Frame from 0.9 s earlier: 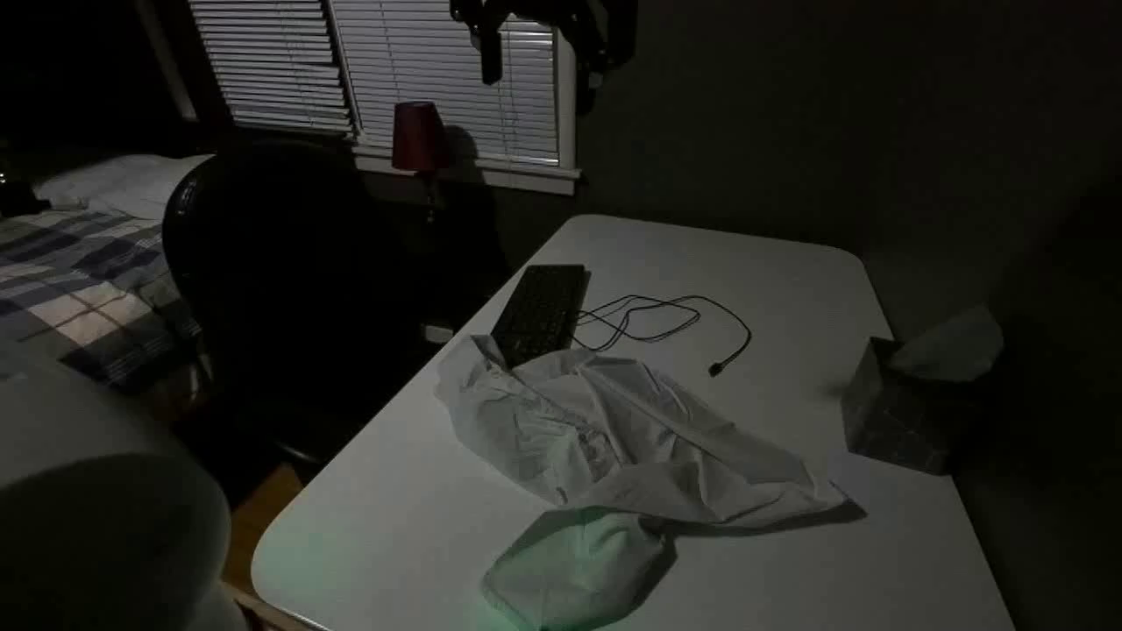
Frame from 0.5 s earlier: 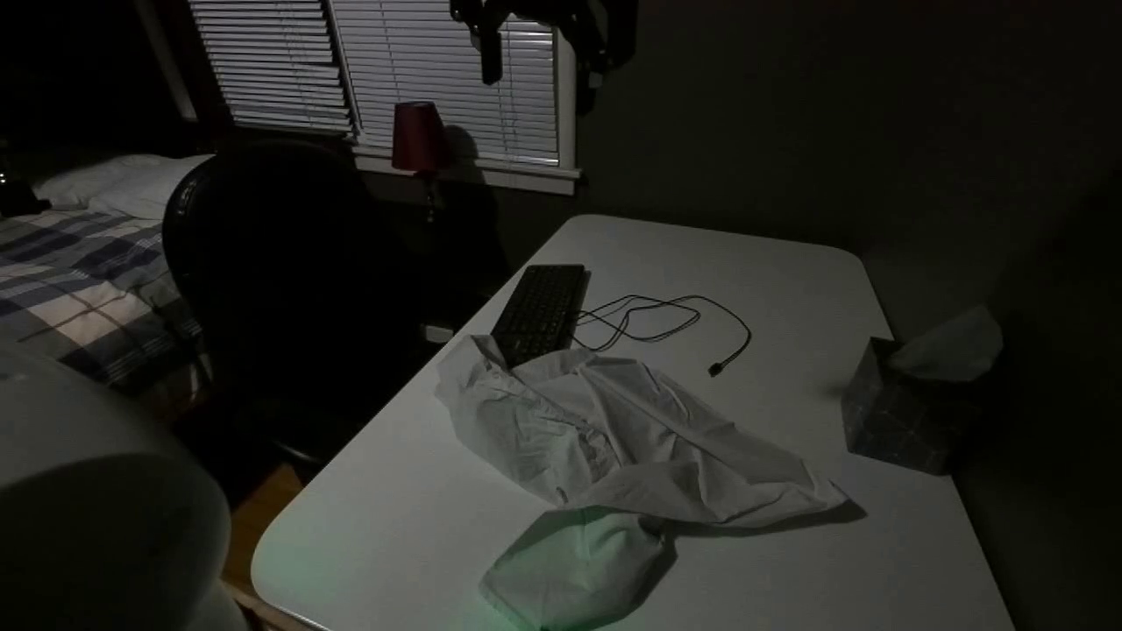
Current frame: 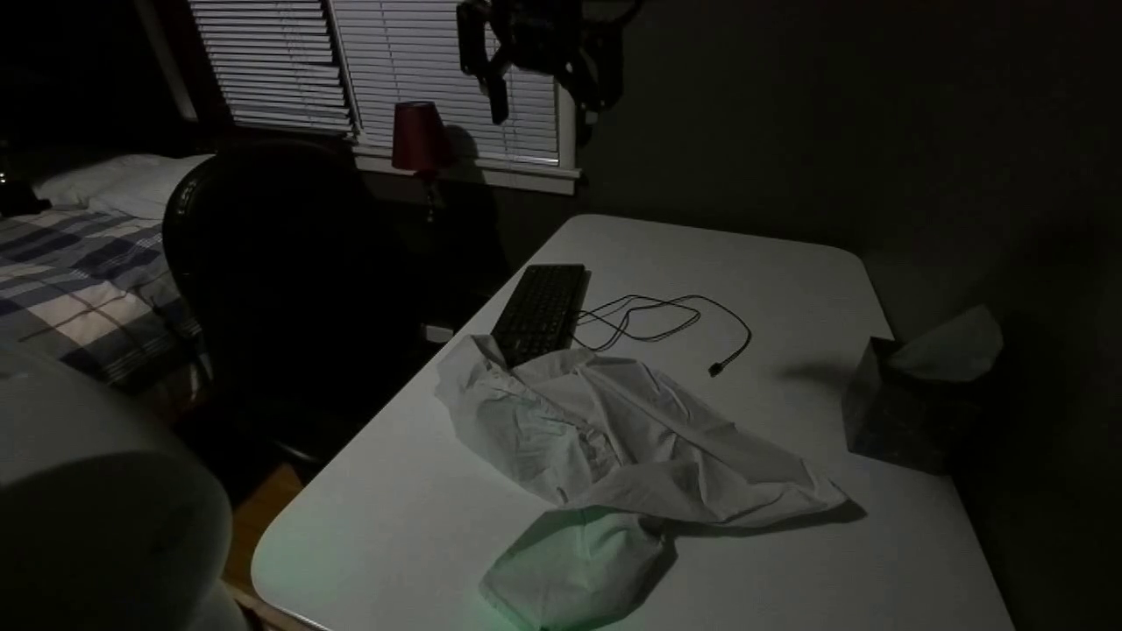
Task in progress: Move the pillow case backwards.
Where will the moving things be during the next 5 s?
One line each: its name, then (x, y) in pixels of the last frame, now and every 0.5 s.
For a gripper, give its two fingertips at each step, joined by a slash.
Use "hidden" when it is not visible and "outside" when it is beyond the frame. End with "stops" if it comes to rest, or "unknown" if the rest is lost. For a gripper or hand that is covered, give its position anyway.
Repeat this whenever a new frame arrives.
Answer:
white pillow case: (614, 470) (614, 470) (614, 470) (614, 470) (612, 471) (607, 469) (601, 441) (595, 413) (643, 410) (738, 429) (787, 477)
gripper: (583, 143)/(506, 124) (559, 253)/(491, 242) (580, 328)/(519, 328) (606, 385)/(547, 389) (611, 410)/(555, 411) (579, 430)/(553, 427) (561, 400)/(559, 400) (591, 334)/(588, 333) (658, 236)/(655, 235) (768, 213)/(765, 213) (815, 366)/(813, 364)

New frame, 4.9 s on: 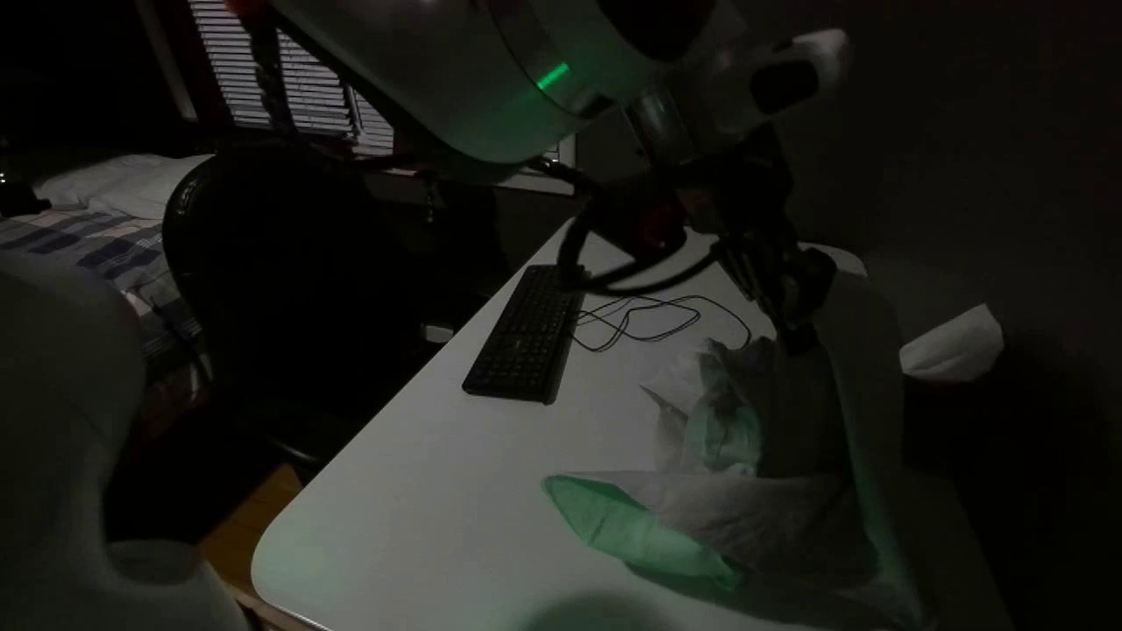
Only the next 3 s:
white pillow case: (782, 473) (819, 504) (853, 523) (883, 526) (913, 528) (929, 529) (929, 529)
gripper: (804, 347)/(802, 346) (865, 439)/(863, 437) (884, 422)/(882, 419) (1027, 355)/(1025, 353) (1052, 426)/(1029, 401) (975, 445)/(923, 399) (877, 439)/(820, 389)

